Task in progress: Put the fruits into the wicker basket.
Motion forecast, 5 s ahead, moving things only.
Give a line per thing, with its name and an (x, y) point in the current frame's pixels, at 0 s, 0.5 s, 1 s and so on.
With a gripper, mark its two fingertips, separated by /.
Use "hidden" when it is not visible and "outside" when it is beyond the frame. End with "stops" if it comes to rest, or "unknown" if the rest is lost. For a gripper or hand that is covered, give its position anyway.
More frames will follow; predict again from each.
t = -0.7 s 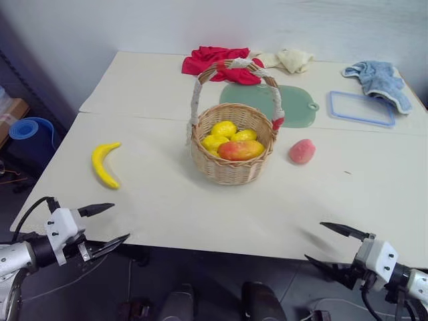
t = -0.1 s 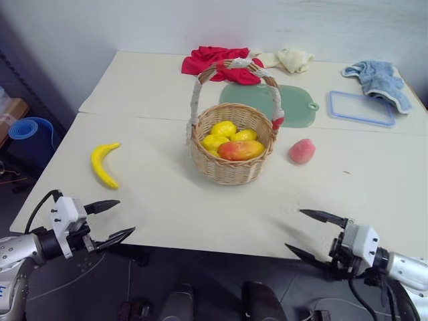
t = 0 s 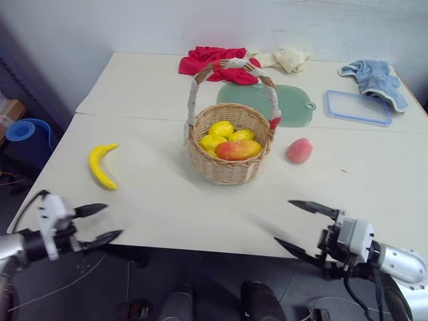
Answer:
yellow banana: (100, 165) (106, 162) (112, 160) (123, 149) (172, 135) (218, 128) (221, 132) (221, 131) (221, 131) (218, 131) (216, 130)
pink peach: (299, 150) (298, 150) (297, 149) (296, 149) (296, 149) (296, 149) (295, 149) (295, 148) (297, 147) (292, 143) (258, 134)
wicker basket: (230, 137) (229, 137) (228, 136) (227, 136) (227, 136) (227, 136) (227, 136) (226, 135) (226, 135) (222, 134) (220, 134)
red-yellow mango: (238, 150) (237, 150) (236, 149) (235, 149) (235, 149) (235, 149) (235, 149) (235, 149) (235, 149) (232, 148) (230, 148)
yellow lemon: (221, 130) (220, 129) (219, 129) (218, 129) (218, 129) (218, 129) (217, 129) (217, 128) (217, 127) (214, 127) (212, 127)
yellow lemon: (241, 136) (240, 136) (239, 136) (238, 136) (238, 136) (238, 136) (237, 136) (237, 136) (237, 136) (234, 136) (232, 135)
left gripper: (109, 205)/(124, 230) (111, 189)/(119, 205) (113, 172)/(114, 180) (120, 154)/(117, 157) (171, 137)/(169, 140) (209, 127)/(207, 135) (161, 143)/(166, 170) (155, 148)/(162, 184) (165, 131)/(175, 167) (163, 137)/(174, 172) (157, 139)/(170, 172)
right gripper: (288, 201)/(274, 237) (280, 184)/(263, 221) (273, 167)/(252, 205) (282, 155)/(257, 190) (302, 157)/(272, 185) (326, 166)/(292, 187) (372, 181)/(338, 195) (338, 148)/(324, 162) (282, 136)/(291, 144) (279, 142)/(281, 148) (245, 135)/(238, 152)

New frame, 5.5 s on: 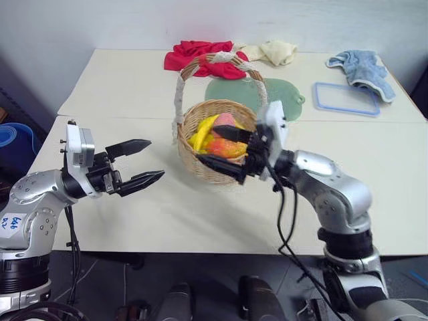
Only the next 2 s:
yellow banana: (214, 129) (211, 129) (261, 127) (325, 124) (379, 126)
pink peach: (224, 125) (219, 126) (270, 127) (338, 128) (395, 138)
wicker basket: (219, 134) (214, 134) (263, 132) (325, 130) (379, 136)
red-yellow mango: (228, 148) (225, 148) (268, 144) (325, 140) (372, 143)
yellow lemon: (203, 142) (199, 142) (246, 137) (307, 130) (358, 130)
left gripper: (151, 142)/(165, 172) (157, 137)/(169, 169) (164, 137)/(175, 168) (171, 138)/(181, 169) (177, 140)/(187, 171)
right gripper: (212, 128)/(195, 155) (253, 111)/(242, 136) (307, 109)/(299, 129) (363, 118)/(361, 132) (408, 135)/(412, 145)

